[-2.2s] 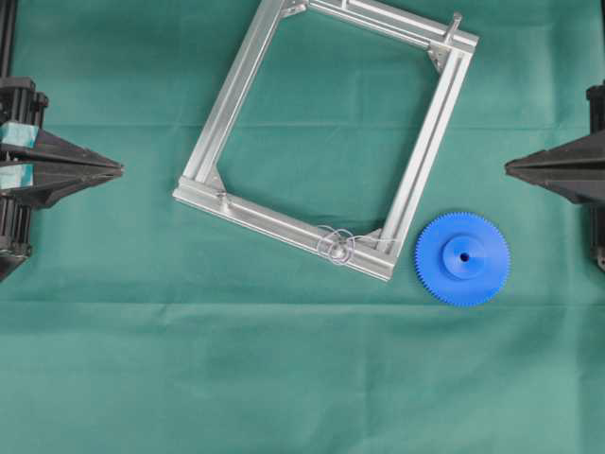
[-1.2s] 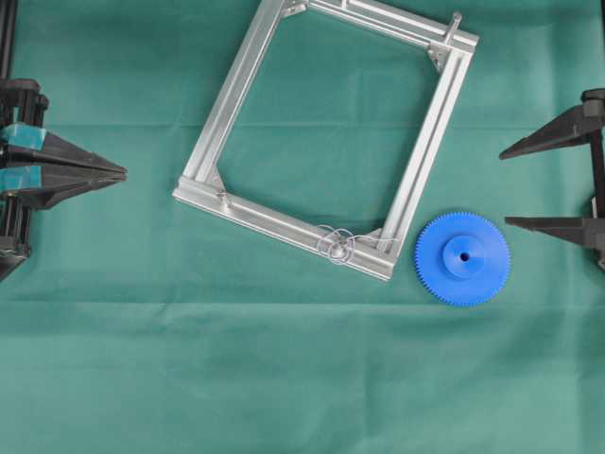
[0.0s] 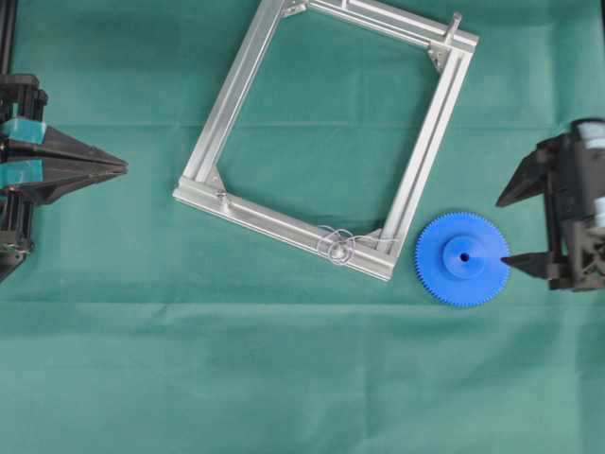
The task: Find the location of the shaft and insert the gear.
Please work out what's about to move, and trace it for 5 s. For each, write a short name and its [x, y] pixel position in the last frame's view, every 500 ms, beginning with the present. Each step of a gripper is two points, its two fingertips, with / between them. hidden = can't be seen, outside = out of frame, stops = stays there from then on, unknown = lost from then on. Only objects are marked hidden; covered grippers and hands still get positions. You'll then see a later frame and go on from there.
blue plastic gear: [462, 259] [462, 259] [462, 259] [462, 259] [462, 259] [462, 259] [467, 256] [452, 253] [421, 251] [389, 249] [368, 245]
robot's right gripper: [500, 269]/[502, 202] [475, 277]/[478, 214] [463, 285]/[466, 224] [460, 288]/[465, 228] [459, 288]/[465, 229] [461, 282]/[465, 237] [461, 281]/[466, 237] [468, 275]/[473, 227] [454, 274]/[461, 225] [394, 275]/[401, 224] [358, 270]/[366, 219]

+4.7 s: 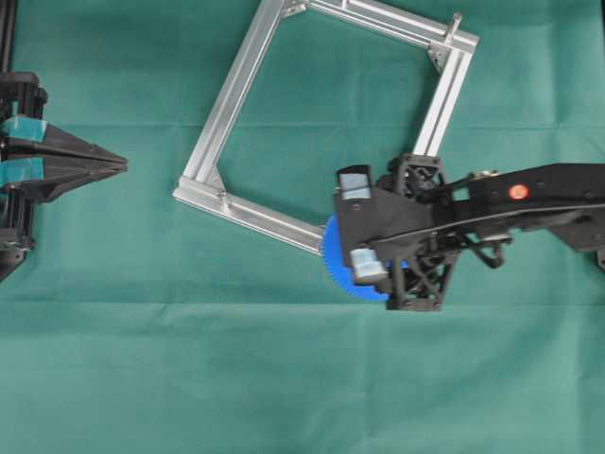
blue plastic gear: [373, 249] [363, 242] [359, 252] [339, 262] [327, 253] [330, 220] [352, 205] [355, 223] [348, 240] [346, 241] [343, 241]
robot's right gripper: [371, 273]/[379, 222] [357, 268]/[366, 219] [350, 280]/[359, 230] [331, 301]/[337, 250] [317, 274]/[323, 223] [327, 238]/[336, 189] [355, 225]/[367, 178] [354, 244]/[365, 197] [345, 269]/[354, 220] [334, 265]/[341, 215] [334, 264]/[342, 214]

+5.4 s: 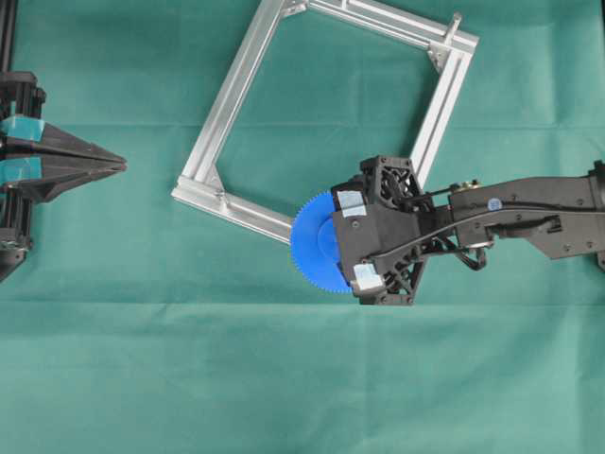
robot's right gripper: [337, 264]/[344, 215] [337, 263]/[345, 214] [334, 262]/[345, 214] [340, 262]/[350, 214] [344, 261]/[354, 214] [343, 263]/[353, 216] [341, 265]/[351, 219] [341, 265]/[351, 219] [339, 271]/[351, 214] [345, 257]/[357, 197] [357, 243]/[370, 179]

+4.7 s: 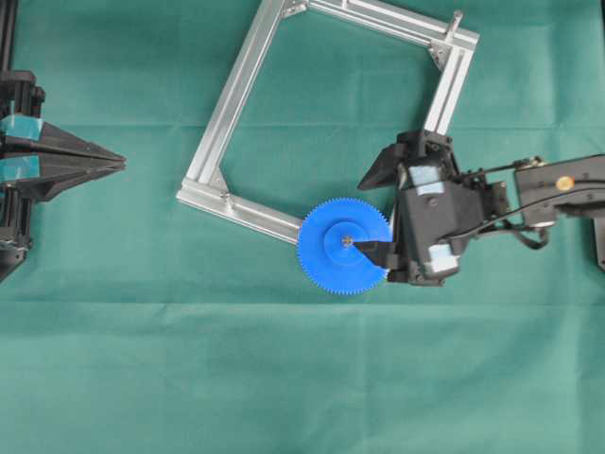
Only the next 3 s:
robot's right gripper: [352, 249]/[364, 187] [362, 243]/[374, 179] [388, 241]/[399, 177] [418, 239]/[428, 175] [425, 243]/[435, 179] [431, 244]/[441, 181] [439, 245]/[449, 183]

